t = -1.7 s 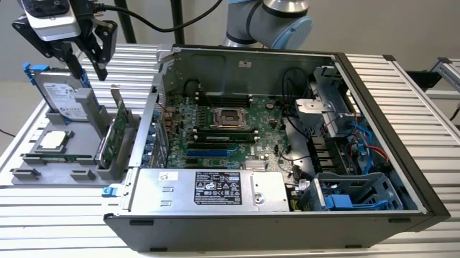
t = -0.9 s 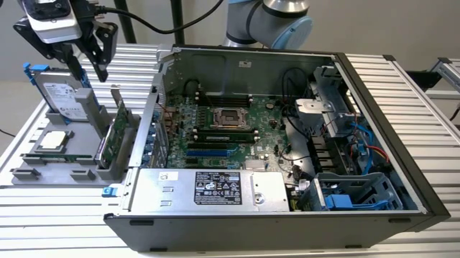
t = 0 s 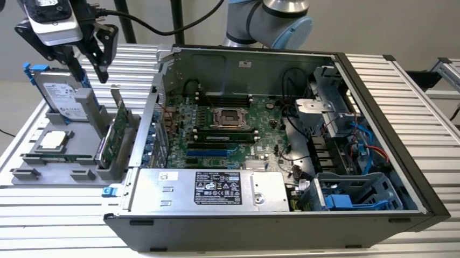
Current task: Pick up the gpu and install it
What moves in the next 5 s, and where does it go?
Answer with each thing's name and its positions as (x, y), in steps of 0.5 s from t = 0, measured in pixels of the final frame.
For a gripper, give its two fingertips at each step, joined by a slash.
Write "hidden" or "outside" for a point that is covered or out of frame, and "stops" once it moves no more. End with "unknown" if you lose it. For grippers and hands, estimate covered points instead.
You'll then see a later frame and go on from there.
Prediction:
gripper: (114, 77)/(64, 73) (115, 77)/(64, 74) (115, 78)/(64, 75) (115, 79)/(65, 75) (115, 79)/(65, 76) (116, 80)/(66, 77) (116, 81)/(66, 78) (116, 82)/(66, 79) stops

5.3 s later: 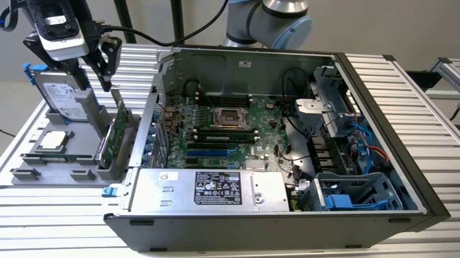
gripper: (117, 86)/(68, 83) (118, 87)/(69, 84) (118, 88)/(70, 85) (118, 90)/(70, 87) (118, 91)/(69, 88) (117, 93)/(69, 90) (117, 95)/(68, 91) (117, 97)/(68, 93) (116, 99)/(68, 95) stops

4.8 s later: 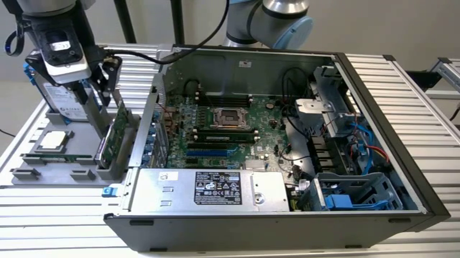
gripper: (116, 101)/(68, 97) (116, 102)/(68, 98) (117, 103)/(69, 99) (117, 105)/(69, 101) (118, 106)/(70, 102) (118, 108)/(71, 104) (119, 110)/(72, 106) (119, 111)/(73, 107) stops

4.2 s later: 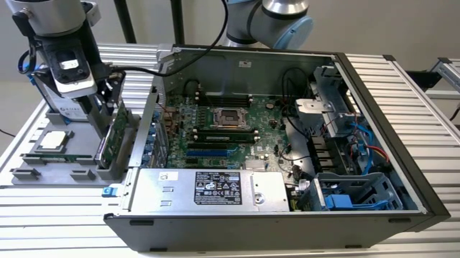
gripper: (119, 111)/(73, 107) (120, 112)/(74, 108) (120, 114)/(74, 110) (121, 115)/(75, 111) (121, 117)/(76, 113) (122, 118)/(77, 114) (122, 120)/(77, 116) (123, 121)/(78, 117) (123, 122)/(79, 118) stops

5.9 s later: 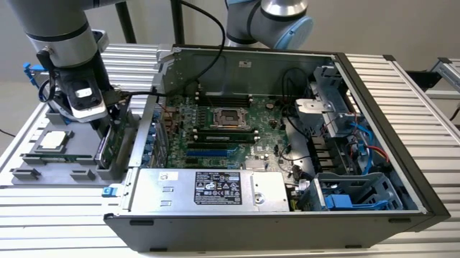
gripper: (125, 128)/(82, 124) (126, 129)/(83, 125) (126, 130)/(83, 126) (126, 131)/(84, 127) (127, 132)/(85, 128) (127, 132)/(85, 128) (127, 132)/(85, 128) (108, 134)/(108, 134) stops

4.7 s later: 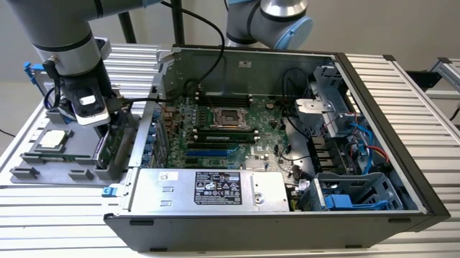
green graphics card: (111, 135) (111, 135) (111, 135) (111, 135) (111, 134) (110, 132) (109, 131) (109, 129) (108, 127) (106, 125) (105, 123)
gripper: (108, 134)/(108, 134) (108, 134)/(108, 134) (108, 134)/(108, 134) (108, 134)/(108, 134) (107, 133)/(107, 133) (107, 132)/(107, 132) (106, 130)/(106, 130) (105, 128)/(105, 128) (104, 126)/(104, 126) (103, 124)/(103, 124) (102, 122)/(102, 122)

